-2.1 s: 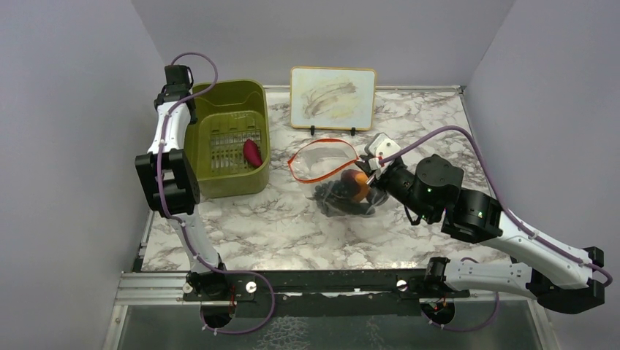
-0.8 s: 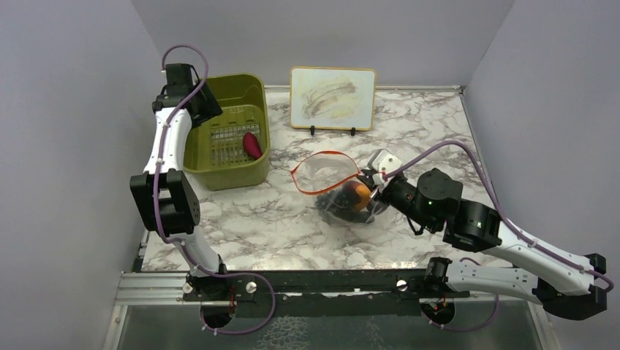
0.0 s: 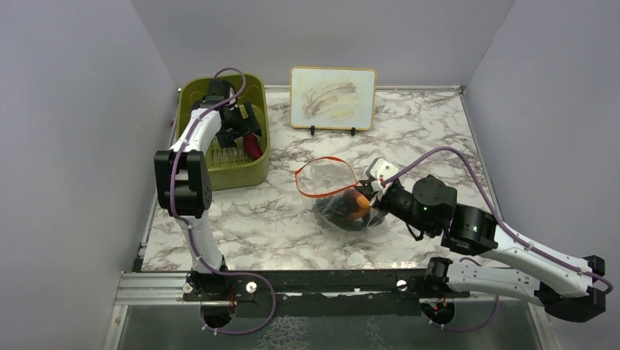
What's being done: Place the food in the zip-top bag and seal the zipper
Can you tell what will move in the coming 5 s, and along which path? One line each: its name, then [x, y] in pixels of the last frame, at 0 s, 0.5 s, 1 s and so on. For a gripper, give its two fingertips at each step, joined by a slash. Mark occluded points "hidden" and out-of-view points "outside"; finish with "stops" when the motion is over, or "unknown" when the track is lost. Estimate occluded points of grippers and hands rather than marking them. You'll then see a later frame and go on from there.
magenta sweet potato: [252, 146] [252, 146] [252, 146] [245, 138] [243, 121] [255, 117] [281, 140] [300, 158] [305, 175] [315, 184] [324, 192]
clear zip-top bag of food with orange zipper: [340, 195] [338, 194] [338, 194] [337, 194] [332, 203] [325, 205] [324, 202] stops
robot's left gripper: [238, 145]/[261, 135] [242, 148]/[262, 141] [246, 142]/[257, 139] [238, 132]/[250, 130] [231, 115]/[244, 114] [247, 108]/[259, 109] [281, 131]/[288, 137] [297, 144]/[303, 150] [303, 164]/[309, 169] [299, 164]/[309, 175] [295, 167]/[299, 187]
robot's right gripper: [356, 183]/[358, 181] [355, 182]/[356, 181] [354, 181]/[356, 180] [354, 181]/[355, 179] [339, 194]/[340, 192] [331, 200]/[332, 198] [332, 201]/[333, 199] [328, 200]/[329, 198] [327, 199]/[328, 198] [328, 200]/[329, 199] [340, 203]/[341, 201]

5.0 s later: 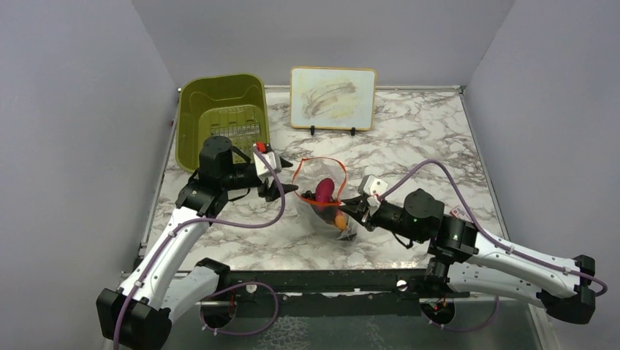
robot's left gripper: [295, 166]/[299, 186] [311, 170]/[306, 199] [339, 171]/[327, 204] [346, 182]/[337, 203] [340, 191]/[340, 192] [338, 191]/[337, 191] [339, 184]/[334, 198] [339, 183]/[333, 200] [341, 188]/[337, 202] [343, 189]/[340, 200] [342, 193]/[341, 197]

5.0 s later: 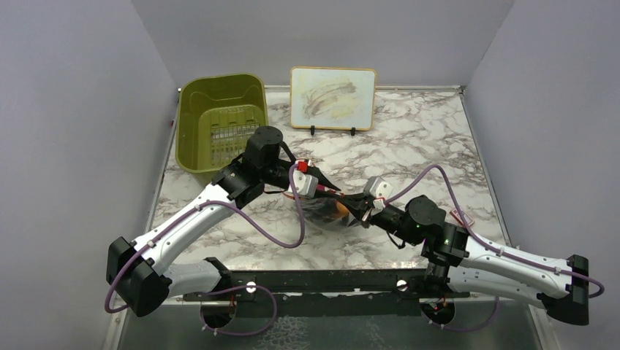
magenta sweet potato: [315, 189] [314, 190] [314, 190] [312, 190] [309, 188] [309, 188] [309, 188] [309, 188] [309, 188] [316, 192] [326, 198]
robot's left gripper: [342, 192]/[340, 197] [340, 194]/[339, 197] [340, 194]/[339, 197] [340, 196]/[338, 199] [330, 185]/[329, 188] [330, 189]/[329, 191] [330, 189]/[329, 192] [330, 191]/[329, 194] [327, 187]/[326, 189] [328, 187]/[327, 189] [323, 181]/[322, 184]
robot's right gripper: [337, 196]/[338, 195] [343, 196]/[344, 195] [338, 204]/[345, 192] [330, 195]/[331, 193] [345, 192]/[345, 191] [334, 195]/[336, 190] [329, 194]/[331, 189] [330, 191]/[330, 190] [341, 185]/[342, 183] [320, 202]/[326, 187] [323, 186]/[324, 185]

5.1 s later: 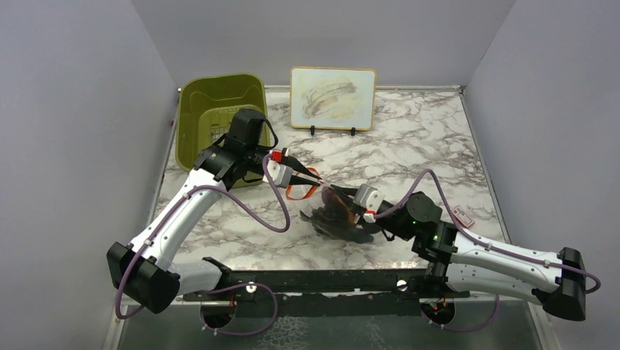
magenta sweet potato: [329, 200] [325, 203] [324, 205] [328, 204] [330, 204] [330, 204] [329, 204] [311, 200] [289, 195] [284, 190] [285, 185]
clear zip-top bag of food with orange zipper: [332, 211] [334, 213] [335, 214] [335, 214] [334, 214] [333, 213] [332, 212] [320, 205] [305, 197] stops
robot's left gripper: [322, 180]/[321, 183] [321, 187]/[320, 190] [320, 192]/[319, 194] [325, 179]/[324, 182] [327, 181]/[326, 183] [327, 180]/[326, 182] [327, 178]/[326, 180] [326, 165]/[326, 168] stops
robot's right gripper: [328, 187]/[329, 185] [324, 193]/[325, 192] [328, 195]/[328, 194] [330, 194]/[334, 185] [324, 190]/[329, 181] [319, 184]/[324, 176] [320, 178]/[323, 174] [330, 167]/[331, 166] [336, 164]/[337, 162] [321, 182]/[328, 163] [319, 181]/[326, 156]

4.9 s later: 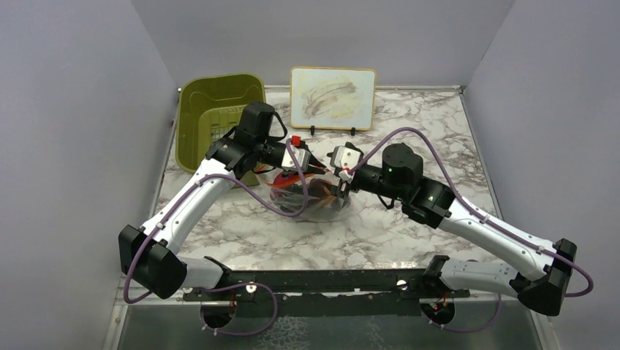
magenta sweet potato: [285, 185] [285, 185] [288, 194] [294, 197] [298, 200] [297, 200] [295, 198] [296, 197] [297, 194] [301, 193] [314, 191]
clear zip-top bag of food with orange zipper: [307, 194] [307, 194] [312, 196] [315, 199] [321, 201] [323, 203] [326, 203] [326, 203] [324, 200] [326, 195] [339, 190]
robot's left gripper: [327, 169]/[326, 171] [327, 169]/[326, 172] [324, 177]/[324, 179] [323, 176]/[322, 179] [319, 177]/[319, 179] [314, 180]/[314, 182] [315, 180]/[314, 182] [315, 179]/[315, 182] [316, 177]/[316, 180] [314, 175]/[313, 178] [309, 178]/[309, 180]
robot's right gripper: [318, 180]/[326, 156] [318, 184]/[323, 169] [326, 178]/[327, 177] [330, 183]/[330, 182] [337, 179]/[338, 178] [337, 185]/[341, 171] [335, 178]/[338, 169] [333, 179]/[335, 172] [338, 173]/[338, 172] [349, 164]/[350, 163] [364, 157]/[365, 156]

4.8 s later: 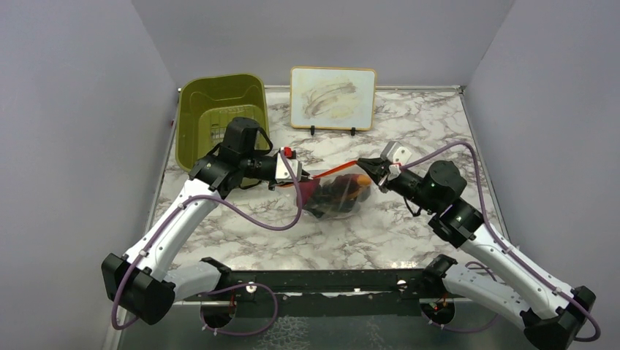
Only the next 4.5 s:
magenta sweet potato: [307, 191] [322, 190] [329, 191] [326, 207] [325, 220] [326, 206] [325, 188] [321, 178] stops
clear zip-top bag of food with orange zipper: [332, 191] [347, 188] [354, 190] [351, 213] [349, 235] [346, 222] [343, 205] [339, 191] [335, 186] [335, 186]
robot's left gripper: [310, 177]/[310, 179] [305, 178]/[305, 180] [301, 183]/[301, 186] [295, 193]/[295, 195] [300, 204]/[299, 206] [307, 180]/[307, 182] [311, 156]/[312, 158] [304, 139]/[314, 158] [289, 116]/[310, 139] [262, 128]/[290, 139]
robot's right gripper: [359, 159]/[360, 158] [382, 151]/[383, 150] [391, 157]/[392, 156] [391, 180]/[392, 178] [383, 200]/[383, 199] [375, 179]/[376, 179] [375, 161]/[376, 160] [370, 151]/[392, 144] [381, 143]/[412, 137] [389, 152]/[417, 150]

